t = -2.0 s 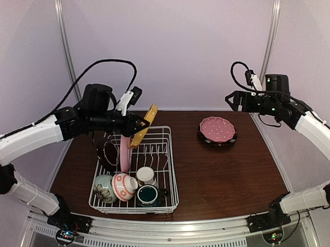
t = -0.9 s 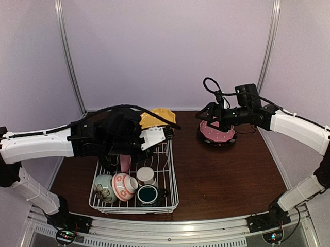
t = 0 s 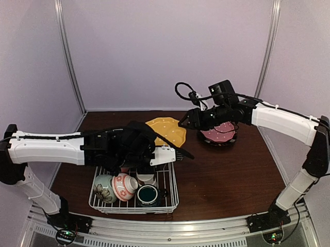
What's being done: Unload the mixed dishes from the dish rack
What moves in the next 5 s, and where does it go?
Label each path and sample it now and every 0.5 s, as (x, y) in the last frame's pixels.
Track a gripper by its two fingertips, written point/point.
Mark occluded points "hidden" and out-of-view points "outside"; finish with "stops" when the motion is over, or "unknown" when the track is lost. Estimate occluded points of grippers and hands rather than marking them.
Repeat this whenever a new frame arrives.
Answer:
yellow dotted plate: (165, 132) (167, 135) (167, 136) (167, 137) (171, 139) (183, 137) (203, 125) (220, 121) (221, 124) (219, 127) (218, 127)
robot's left gripper: (163, 156)/(163, 158) (164, 158)/(164, 160) (165, 160)/(165, 161) (165, 156)/(165, 163) (163, 143)/(166, 168) (158, 130)/(166, 158) (151, 121)/(165, 146) (138, 113)/(156, 132) (134, 115)/(152, 131) stops
robot's right gripper: (179, 125)/(187, 126) (180, 132)/(185, 132) (182, 133)/(183, 133) (182, 133)/(183, 133) (185, 135)/(185, 134) (199, 132)/(199, 132) (225, 122)/(226, 122) (240, 120)/(240, 120) (238, 124)/(239, 124) (236, 125)/(236, 125) (234, 126)/(234, 126)

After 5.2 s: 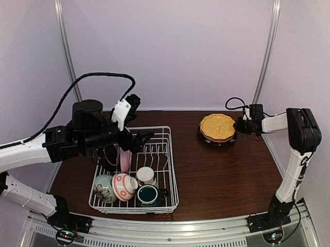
light pink plate: (125, 150) (125, 150) (125, 150) (125, 150) (126, 149) (126, 148) (124, 147) (122, 143) (122, 125) (129, 107) (153, 111)
robot's left gripper: (136, 117)/(153, 133) (135, 117)/(153, 134) (122, 117)/(141, 126) (115, 132)/(130, 135) (123, 147)/(128, 147) (126, 146)/(127, 146) (125, 145)/(125, 145) (124, 140)/(124, 139) (120, 123)/(120, 123) (121, 106)/(121, 106) (149, 126)/(149, 127)
robot's right gripper: (233, 125)/(235, 125) (231, 117)/(236, 120) (231, 107)/(240, 111) (226, 98)/(240, 102) (228, 98)/(241, 101) (228, 94)/(239, 100) (234, 89)/(242, 98) (234, 89)/(242, 97) (234, 89)/(242, 97) (225, 89)/(236, 96) (222, 100)/(235, 104)

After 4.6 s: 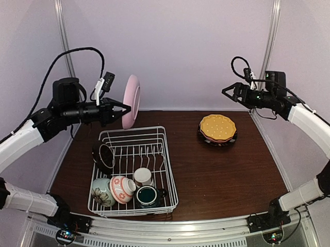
light pink plate: (131, 102) (161, 114) (171, 130) (178, 141) (179, 141) (180, 141) (183, 142) (201, 126) (215, 116) (218, 118) (219, 122)
robot's left gripper: (130, 109)/(131, 109) (155, 135)/(155, 136) (165, 159)/(165, 160) (167, 163)/(167, 164) (168, 163)/(168, 164) (168, 163)/(168, 164) (171, 151)/(167, 171) (166, 138)/(166, 167) (138, 112)/(154, 136) (120, 109)/(139, 122) (115, 117)/(134, 125)
robot's right gripper: (223, 92)/(234, 98) (221, 102)/(235, 105) (209, 109)/(224, 108) (197, 121)/(212, 116) (194, 128)/(207, 122) (197, 127)/(199, 126) (199, 127)/(199, 127) (216, 118)/(216, 118) (233, 113)/(233, 113) (237, 117)/(237, 117) (237, 122)/(237, 122)

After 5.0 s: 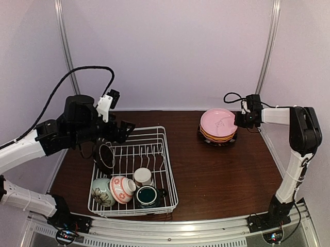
red floral plate: (104, 157) (104, 157) (104, 157) (105, 157) (106, 157) (106, 153) (108, 135) (133, 119) (159, 129) (165, 141) (166, 144)
robot's left gripper: (115, 118)/(134, 126) (99, 127)/(119, 129) (88, 146)/(105, 141) (90, 157)/(100, 151) (102, 152)/(106, 149) (104, 150)/(105, 150) (103, 134)/(104, 134) (124, 114)/(125, 114) (155, 140)/(155, 141) (160, 158)/(160, 159) (161, 156)/(160, 157)
robot's right gripper: (237, 122)/(237, 122) (233, 123)/(240, 125) (230, 112)/(245, 116) (225, 106)/(241, 108) (226, 103)/(242, 105) (225, 104)/(241, 106) (225, 102)/(241, 105) (215, 107)/(230, 109) (207, 112)/(221, 113) (192, 128)/(203, 127) (183, 140)/(187, 141)

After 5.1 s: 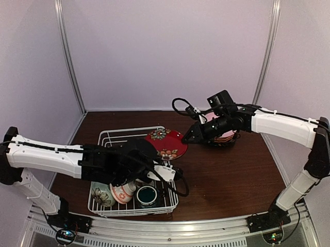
red floral plate: (166, 144) (165, 146) (199, 121) (221, 120) (218, 123) stops
white cup with brown patch: (144, 179) (144, 179) (144, 179) (144, 179) (144, 179) (144, 179) (144, 179) (144, 179) (144, 177) (146, 169) (148, 129)
robot's left gripper: (160, 157)/(160, 158) (162, 148)/(159, 163) (154, 131)/(157, 158) (137, 121)/(151, 145) (133, 125)/(149, 147) (134, 141)/(146, 164) (141, 163)/(146, 187) (138, 158)/(146, 178) (140, 168)/(147, 184) (142, 163)/(147, 176) (141, 119)/(149, 133)
robot's right gripper: (183, 141)/(185, 141) (183, 137)/(183, 137) (215, 118)/(215, 118) (236, 118)/(236, 118) (235, 121)/(236, 122) (232, 114)/(241, 118) (224, 109)/(237, 113) (225, 108)/(240, 112) (237, 104)/(253, 109) (230, 106)/(242, 111) (207, 111)/(212, 114)

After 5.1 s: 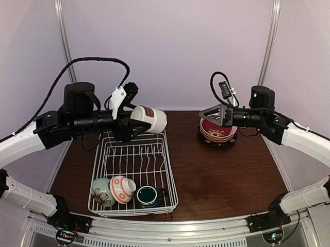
white cup with brown patch: (148, 119) (153, 113) (155, 113) (173, 109) (211, 117) (235, 127) (241, 128) (247, 128) stops
robot's left gripper: (141, 111)/(150, 126) (146, 105)/(153, 120) (146, 105)/(152, 121) (140, 101)/(150, 122) (138, 109)/(149, 128) (143, 120)/(156, 138) (144, 124)/(157, 142) (144, 125)/(157, 143) (144, 125)/(156, 142) (143, 138)/(154, 156) (144, 159)/(146, 184)
robot's right gripper: (200, 114)/(203, 116) (176, 118)/(175, 118) (167, 114)/(167, 114) (173, 111)/(173, 111) (217, 119)/(217, 119) (242, 134)/(242, 134) (246, 138)/(246, 138) (249, 126)/(249, 126) (243, 124)/(247, 124) (236, 124)/(252, 122) (230, 110)/(247, 108)

